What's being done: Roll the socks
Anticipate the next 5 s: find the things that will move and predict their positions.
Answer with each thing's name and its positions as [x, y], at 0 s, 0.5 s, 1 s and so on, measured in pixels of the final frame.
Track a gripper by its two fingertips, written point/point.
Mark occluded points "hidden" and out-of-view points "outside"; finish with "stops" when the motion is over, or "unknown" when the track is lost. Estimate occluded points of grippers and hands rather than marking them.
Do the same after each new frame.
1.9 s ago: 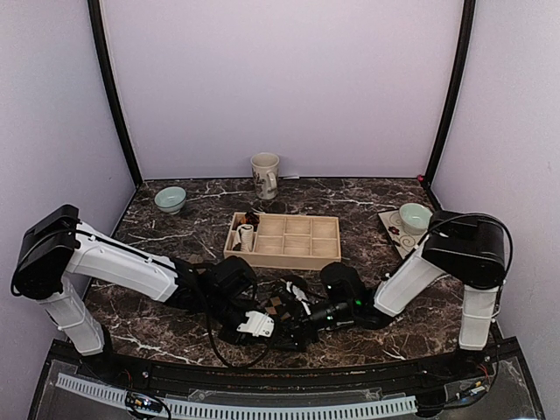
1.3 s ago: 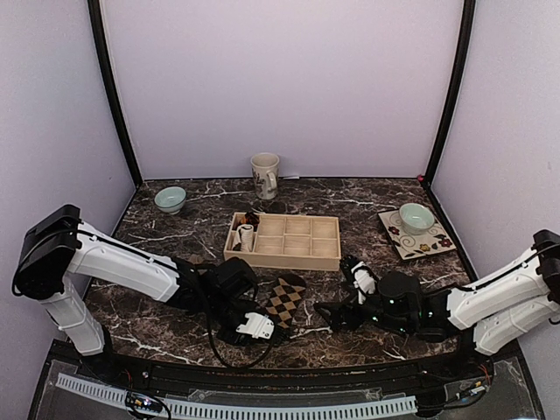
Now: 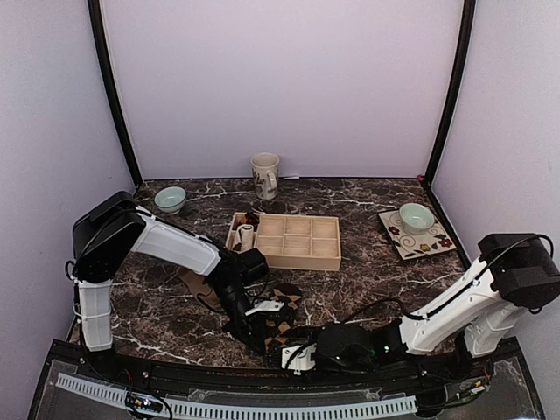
brown argyle sock: [281, 317] [280, 317] [279, 318] [279, 318] [279, 322] [275, 329] [274, 333] [270, 327] [267, 317] [266, 309] [267, 308]
robot's left gripper: [264, 352]/[263, 353] [263, 352]/[262, 354] [262, 349]/[255, 358] [263, 315]/[261, 324] [268, 307]/[267, 316] [272, 306]/[272, 316] [286, 295]/[286, 304] [240, 272]/[242, 285] [233, 301]/[233, 311] [247, 323]/[244, 338] [252, 320]/[249, 336]
robot's right gripper: [280, 365]/[281, 336] [271, 359]/[271, 338] [268, 353]/[268, 350] [267, 354]/[267, 352] [265, 359]/[265, 357] [264, 364]/[264, 362] [260, 370]/[260, 368] [274, 360]/[274, 358] [259, 341]/[259, 340] [262, 333]/[262, 332] [261, 333]/[261, 332]

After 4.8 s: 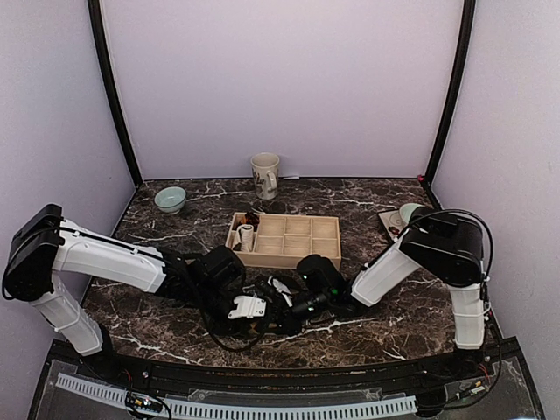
brown argyle sock: [267, 308] [267, 308] [267, 308] [269, 307] [276, 307] [278, 309] [280, 310] [284, 314] stops
robot's left gripper: [252, 321]/[249, 338] [252, 318]/[249, 333] [253, 314]/[250, 330] [254, 312]/[251, 328] [254, 324]/[254, 326] [257, 333]/[257, 335] [262, 333]/[261, 335] [264, 339]/[263, 341] [265, 341]/[264, 343] [265, 342]/[264, 343] [254, 328]/[247, 339]
robot's right gripper: [261, 333]/[261, 332] [261, 333]/[261, 332] [261, 333]/[261, 332] [261, 333]/[261, 333] [267, 333]/[270, 326] [308, 316]/[331, 296] [324, 316]/[349, 289] [286, 349]/[294, 318] [276, 359]/[276, 334] [271, 344]/[272, 335] [272, 347]/[273, 343]

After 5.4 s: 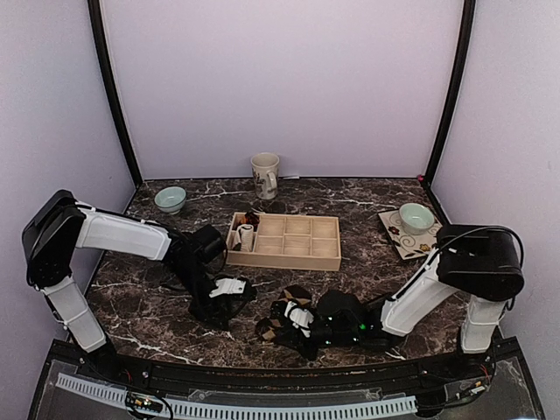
brown argyle sock: [283, 316] [283, 315] [285, 315] [288, 315] [289, 314] [292, 313] [292, 317] [292, 324] stops
robot's left gripper: [230, 315]/[226, 329] [257, 322]/[250, 338] [268, 323]/[261, 339] [274, 326]/[269, 337] [273, 337]/[271, 340] [275, 337]/[273, 341] [276, 337]/[275, 339] [273, 346]/[272, 347] [271, 347]/[270, 348] [270, 348]/[268, 350] [264, 331]/[256, 340]
robot's right gripper: [275, 339]/[276, 337] [274, 337]/[274, 335] [275, 338]/[276, 337] [275, 337]/[275, 336] [282, 336]/[292, 314] [342, 284]/[368, 277] [330, 322]/[351, 294] [301, 352]/[307, 326] [281, 358]/[282, 336] [278, 346]/[279, 339] [279, 346]/[280, 342]

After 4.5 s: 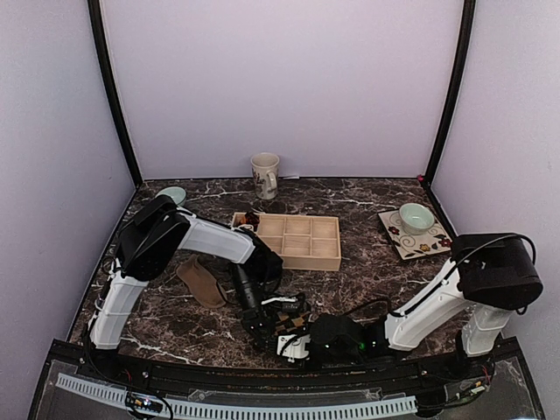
brown argyle sock: [291, 326] [289, 325] [287, 325] [288, 325] [290, 324] [291, 324] [294, 322] [298, 319] [295, 316] [298, 318] [300, 319]
robot's left gripper: [270, 348]/[268, 350] [266, 334]/[258, 343] [247, 310]/[242, 327] [250, 314]/[237, 341] [269, 330]/[259, 350] [277, 323]/[267, 343] [277, 325]/[271, 338] [278, 332]/[276, 337] stops
robot's right gripper: [278, 346]/[279, 338] [278, 346]/[279, 342] [281, 343]/[282, 340] [284, 340]/[285, 338] [283, 340]/[284, 339] [284, 341]/[285, 340] [285, 341]/[285, 340] [287, 349]/[292, 331] [289, 313]/[308, 304] [312, 306]/[313, 305] [322, 298]/[324, 298]

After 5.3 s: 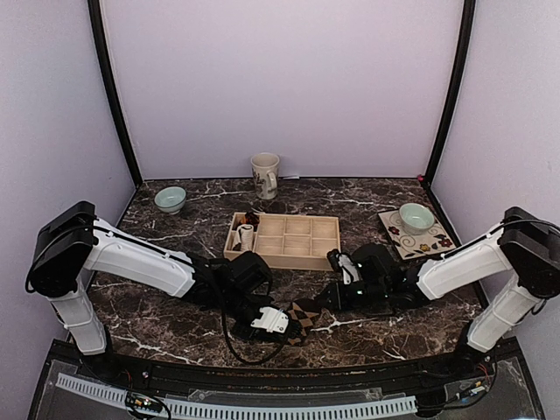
brown argyle sock: [300, 319] [297, 321] [294, 321] [295, 322] [297, 326] [297, 329] [295, 331] [293, 333] [288, 334] stops
robot's left gripper: [277, 335]/[275, 340] [277, 336]/[275, 340] [277, 334]/[276, 338] [278, 335]/[277, 338] [284, 342]/[283, 344] [280, 348]/[279, 349] [279, 347]/[278, 349] [276, 345]/[271, 350] [247, 314]/[245, 323] [250, 325]/[244, 340] [264, 337]/[254, 355]
robot's right gripper: [316, 300]/[320, 300] [299, 302]/[299, 302] [303, 262]/[322, 260] [344, 269]/[366, 257] [303, 364]/[317, 327] [291, 360]/[300, 329] [285, 362]/[290, 339] [283, 351]/[283, 350] [287, 350]/[288, 348] [284, 350]/[285, 349] [279, 352]/[280, 351]

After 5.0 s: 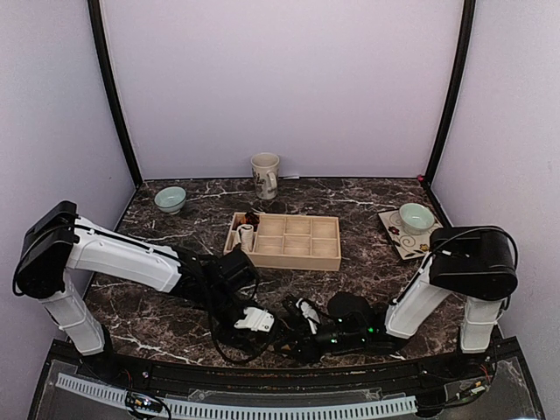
brown argyle sock: [287, 335] [289, 337] [298, 337] [294, 329] [275, 297] [273, 298] [274, 299] [276, 300] [282, 302] [290, 306] [294, 308]
robot's left gripper: [264, 337]/[255, 354] [275, 338]/[270, 348] [280, 343]/[276, 349] [277, 338]/[275, 343] [252, 301]/[253, 305] [257, 305]/[257, 309] [257, 305]/[257, 310] [259, 307]/[259, 311] [266, 311]/[265, 315] [273, 317]/[272, 320] [274, 318]/[273, 321]
robot's right gripper: [279, 352]/[280, 351] [281, 353]/[282, 350] [296, 345]/[315, 324] [366, 279]/[389, 276] [325, 299]/[347, 280] [292, 277]/[294, 276] [282, 289]/[282, 289] [275, 282]/[275, 282] [286, 274]/[297, 269] [312, 296]/[321, 279] [290, 333]/[294, 311]

